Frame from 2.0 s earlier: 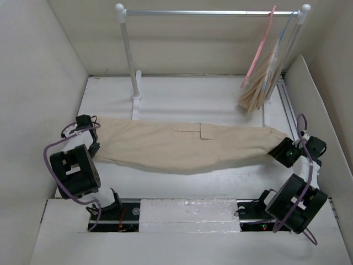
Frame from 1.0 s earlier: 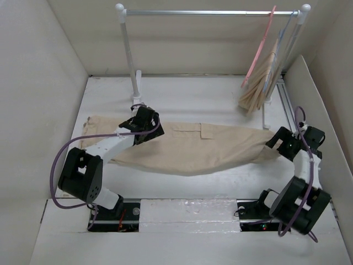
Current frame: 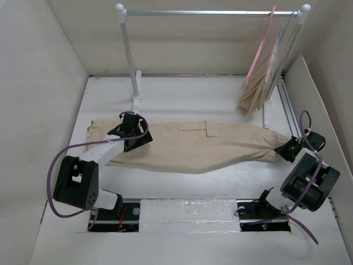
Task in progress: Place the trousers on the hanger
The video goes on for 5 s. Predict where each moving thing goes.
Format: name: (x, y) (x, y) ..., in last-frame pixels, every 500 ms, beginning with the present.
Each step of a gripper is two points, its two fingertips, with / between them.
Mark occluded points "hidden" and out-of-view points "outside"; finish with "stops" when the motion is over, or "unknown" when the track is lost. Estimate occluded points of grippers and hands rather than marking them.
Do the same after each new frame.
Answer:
beige trousers: (183, 146) (209, 142) (208, 140) (187, 141) (165, 147) (157, 151) (158, 152) (159, 151) (158, 149) (155, 149) (151, 149)
robot's left gripper: (135, 146)/(150, 140) (156, 155)/(172, 152) (155, 121)/(172, 117) (132, 113)/(150, 106) (113, 106)/(131, 96) (110, 106)/(128, 97) (118, 146)/(133, 138) (117, 167)/(127, 157) (121, 143)/(122, 142) (117, 141)/(118, 140) (107, 129)/(121, 117)
robot's right gripper: (277, 151)/(277, 151) (318, 102)/(320, 102) (254, 98)/(255, 98) (193, 107)/(194, 106) (139, 133)/(141, 131) (159, 141)/(165, 133) (187, 159)/(195, 149) (201, 152)/(212, 142) (206, 162)/(210, 157) (209, 164)/(209, 164) (202, 168)/(208, 160)

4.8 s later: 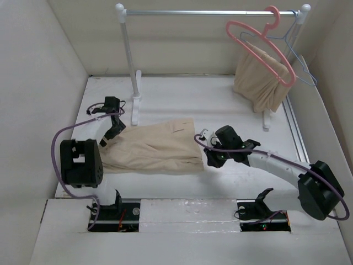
pink plastic hanger: (263, 49) (263, 49) (263, 49) (263, 49) (262, 49) (261, 49) (262, 49) (246, 38) (238, 63) (215, 87) (209, 96)
robot's left gripper: (104, 145)/(118, 134) (139, 131)/(143, 128) (139, 148)/(143, 147) (151, 127)/(152, 127) (187, 136)/(188, 136) (186, 143)/(187, 143) (186, 143)/(187, 144) (187, 130)/(194, 130) (187, 106)/(202, 106) (200, 88)/(217, 87) (196, 87)/(212, 85)
robot's right gripper: (208, 164)/(208, 163) (195, 162)/(198, 158) (201, 168)/(201, 168) (205, 125)/(206, 125) (288, 38)/(299, 33) (277, 59)/(284, 54) (270, 67)/(277, 63) (263, 63)/(263, 63) (253, 71)/(254, 71) (234, 107)/(234, 106) (226, 116)/(226, 116)

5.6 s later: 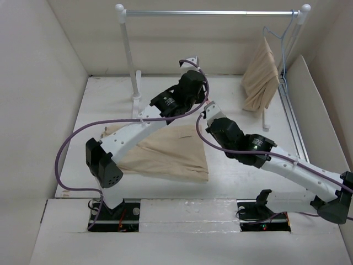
beige trousers: (157, 152) (157, 152) (157, 152) (157, 152) (157, 152) (157, 152) (160, 152) (170, 150) (184, 147) stops
pink plastic hanger: (207, 104) (207, 129) (205, 152) (205, 152) (208, 154) (207, 155) (203, 156) (196, 159) (183, 159) (179, 154) (177, 148)
robot's left gripper: (201, 92)/(203, 91) (195, 115)/(196, 114) (196, 135)/(197, 135) (193, 140)/(195, 139) (192, 146)/(193, 145) (190, 149)/(191, 148) (186, 149)/(188, 149) (177, 153)/(178, 153) (166, 151)/(168, 150) (166, 143)/(168, 142) (171, 136)/(173, 136)
robot's right gripper: (220, 126)/(221, 125) (216, 143)/(226, 131) (208, 150)/(214, 139) (208, 152)/(208, 151) (205, 147)/(210, 142) (201, 155)/(207, 148) (197, 155)/(197, 155) (217, 138)/(217, 138) (227, 141)/(227, 141) (227, 143)/(227, 143) (222, 142)/(222, 142)

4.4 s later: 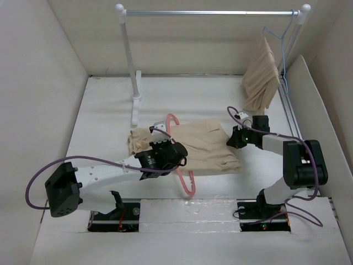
beige trousers: (185, 147) (182, 146) (183, 140) (187, 131) (190, 125) (195, 99) (215, 85) (232, 85) (221, 97) (233, 89) (235, 83)
pink plastic hanger: (179, 155) (177, 149) (180, 136) (186, 120) (191, 114) (195, 92) (219, 59) (234, 50) (225, 63) (239, 48) (246, 43)
robot's left gripper: (166, 144)/(167, 144) (171, 137)/(173, 137) (175, 122)/(177, 122) (183, 100)/(185, 100) (188, 97)/(190, 98) (185, 89)/(188, 89) (167, 64)/(196, 62) (155, 89)/(181, 88) (153, 91)/(179, 90) (150, 96)/(175, 94) (151, 102)/(175, 99)
robot's right gripper: (227, 143)/(227, 143) (222, 142)/(222, 142) (215, 147)/(226, 141) (203, 121)/(214, 105) (173, 138)/(180, 128) (177, 126)/(179, 125) (191, 94)/(193, 94) (213, 76)/(215, 76) (201, 109)/(202, 108) (214, 72)/(214, 72) (224, 52)/(224, 53)

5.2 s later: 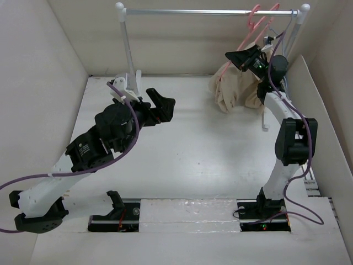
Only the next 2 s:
beige trousers: (234, 80) (236, 77) (236, 87) (244, 91) (249, 78)
pink plastic hanger: (248, 43) (252, 43) (253, 48) (256, 49) (256, 44)
robot's left gripper: (150, 103)/(174, 100) (151, 104)/(175, 101) (152, 104)/(177, 101) (168, 115)/(192, 116) (174, 142)/(195, 146)
robot's right gripper: (227, 53)/(227, 54) (233, 52)/(233, 53) (239, 51)/(246, 54) (253, 80)/(272, 79) (247, 148)/(267, 145)

